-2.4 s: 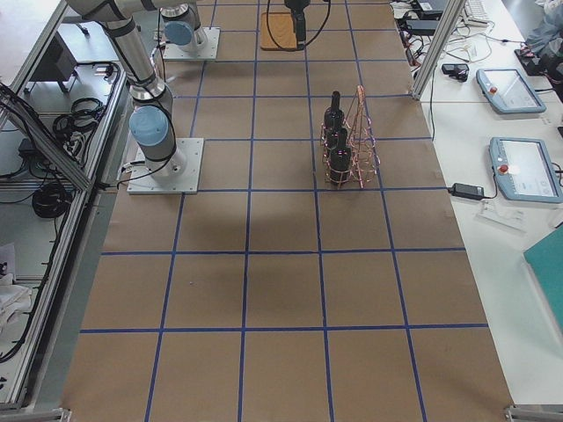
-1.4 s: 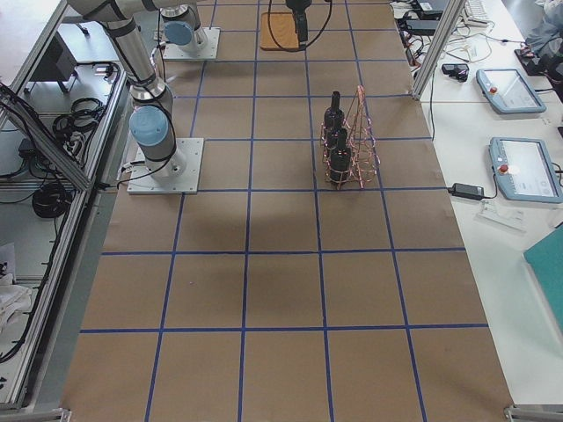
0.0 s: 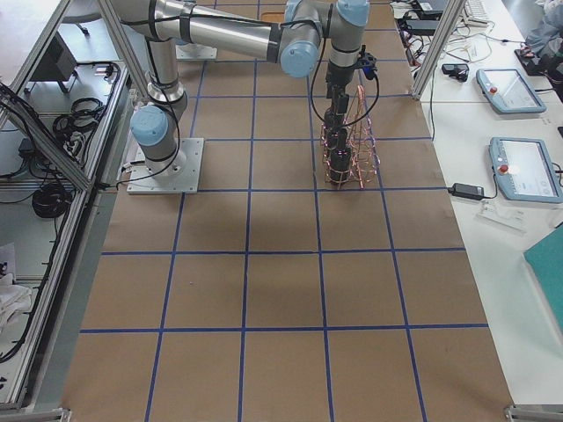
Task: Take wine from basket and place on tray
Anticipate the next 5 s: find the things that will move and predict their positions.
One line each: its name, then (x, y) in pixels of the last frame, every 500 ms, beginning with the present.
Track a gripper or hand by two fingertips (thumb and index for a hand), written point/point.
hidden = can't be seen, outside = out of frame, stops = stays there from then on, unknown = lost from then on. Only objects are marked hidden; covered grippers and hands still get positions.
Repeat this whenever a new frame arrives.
dark wine bottle: (336, 139) (336, 139) (335, 135) (331, 123) (328, 111) (313, 98) (297, 84) (293, 70) (289, 57) stops
robot's right gripper: (331, 101)/(338, 119) (337, 108)/(343, 126) (340, 116)/(343, 125) (343, 109)/(346, 115) (335, 78)/(338, 85) (310, 77)/(311, 83) (300, 57)/(300, 62) (300, 39)/(298, 43) (291, 33)/(289, 37) (289, 32)/(287, 38) (302, 23)/(298, 37)

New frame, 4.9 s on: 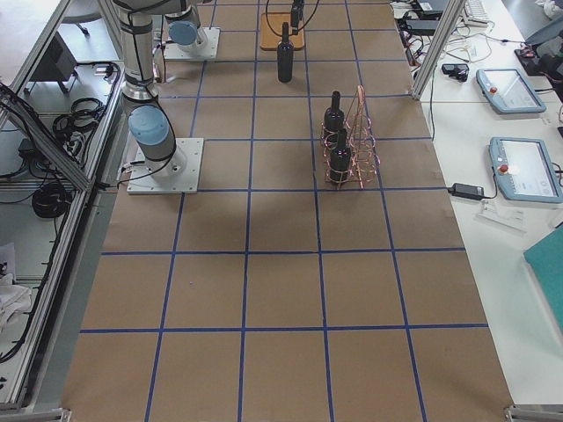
hand of person in dark top on the left: outside outside outside (286, 394)/(282, 349) (165, 349)/(159, 326) (105, 346)/(111, 328) (62, 308)/(81, 297) (23, 250)/(53, 250) (90, 202)/(110, 205) (114, 185)/(131, 189) (112, 186)/(130, 189)
robot's left gripper: outside outside outside outside/(282, 7) (281, 8)/(278, 18) (282, 15)/(279, 25) (284, 21)/(281, 32) (284, 26)/(281, 37) (284, 29)/(281, 39) (282, 31)/(280, 40) (280, 34)/(279, 39)
robot's right gripper: (299, 23)/(295, 36) (306, 31)/(306, 46) (306, 44)/(309, 61) (310, 43)/(314, 60) stops

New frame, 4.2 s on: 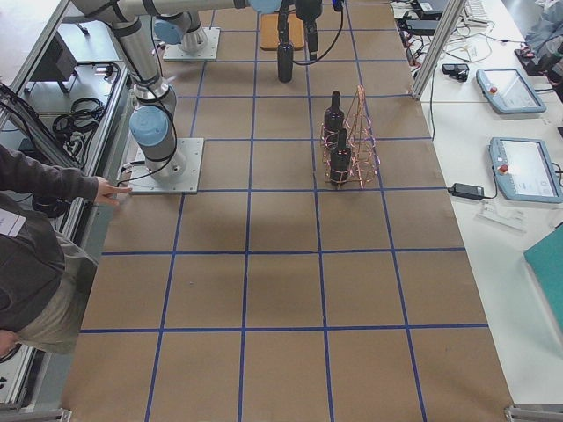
hand of person in dark top on the left: (114, 185)/(131, 189) (113, 185)/(130, 189) (112, 186)/(130, 189) (111, 187)/(129, 189) (96, 196)/(108, 201) (80, 205)/(85, 213) (95, 134)/(105, 137) (100, 116)/(113, 116) (89, 158)/(98, 162) (78, 201)/(84, 207) (97, 195)/(110, 201)
hand of person in dark top on the right: (18, 337)/(12, 347) outside outside outside outside outside outside outside outside (37, 364)/(40, 370) (20, 355)/(19, 362)
hand of person in beige top on the left: outside outside outside outside outside (145, 345)/(189, 353) (144, 331)/(192, 345) outside outside outside outside
hand of person in beige top on the right: outside outside outside (197, 376)/(203, 357) (186, 377)/(196, 358) (175, 378)/(188, 359) (173, 379)/(188, 351) outside outside outside outside
robot's left gripper: (283, 31)/(281, 39) (282, 32)/(280, 40) (280, 34)/(279, 39) (281, 35)/(281, 35) (281, 30)/(281, 34) (281, 20)/(279, 30) (288, 3)/(286, 15) (293, 5)/(292, 16) (292, 18)/(291, 29) (290, 26)/(288, 37) (289, 29)/(288, 39)
robot's right gripper: (310, 43)/(313, 60) (310, 43)/(314, 60) (310, 43)/(314, 60) (309, 42)/(312, 59) (306, 34)/(306, 50) (326, 33)/(327, 49) (306, 42)/(308, 58) (325, 34)/(327, 50) (323, 36)/(325, 52) (305, 42)/(306, 58) (318, 38)/(320, 54)

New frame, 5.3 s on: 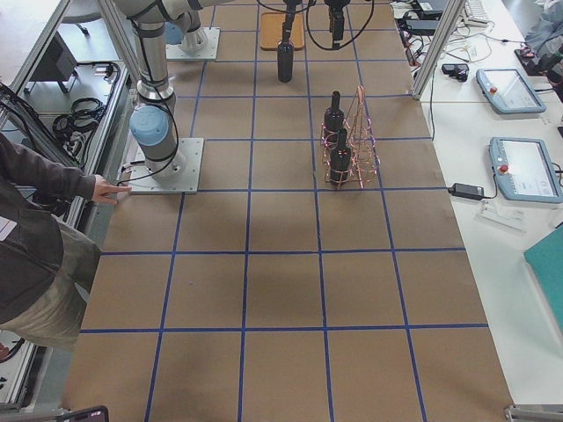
dark wine bottle: (285, 56) (286, 54) (287, 52) (288, 50) (292, 26) (289, 13) (284, 5) (285, 8) (285, 10) stops
hand of person in dark top on the left: (114, 185)/(131, 189) (107, 169)/(120, 175) (100, 154)/(109, 161) (93, 139)/(98, 147) (75, 237)/(78, 250) outside outside outside outside outside outside
hand of person in dark top on the right: (7, 349)/(4, 356) (7, 339)/(4, 346) (8, 328)/(4, 335) (8, 318)/(4, 325) outside outside outside outside outside outside outside
robot's left gripper: (288, 30)/(287, 38) (287, 31)/(286, 38) (286, 32)/(285, 38) (287, 29)/(286, 34) outside/(292, 3) outside outside outside outside outside outside
robot's right gripper: (333, 33)/(335, 49) (317, 40)/(319, 56) (315, 43)/(317, 59) (330, 36)/(332, 51) (314, 44)/(316, 59) (327, 38)/(329, 53) (326, 39)/(328, 55) (309, 47)/(311, 63) (307, 48)/(309, 63) (306, 47)/(308, 63) (303, 44)/(304, 61)

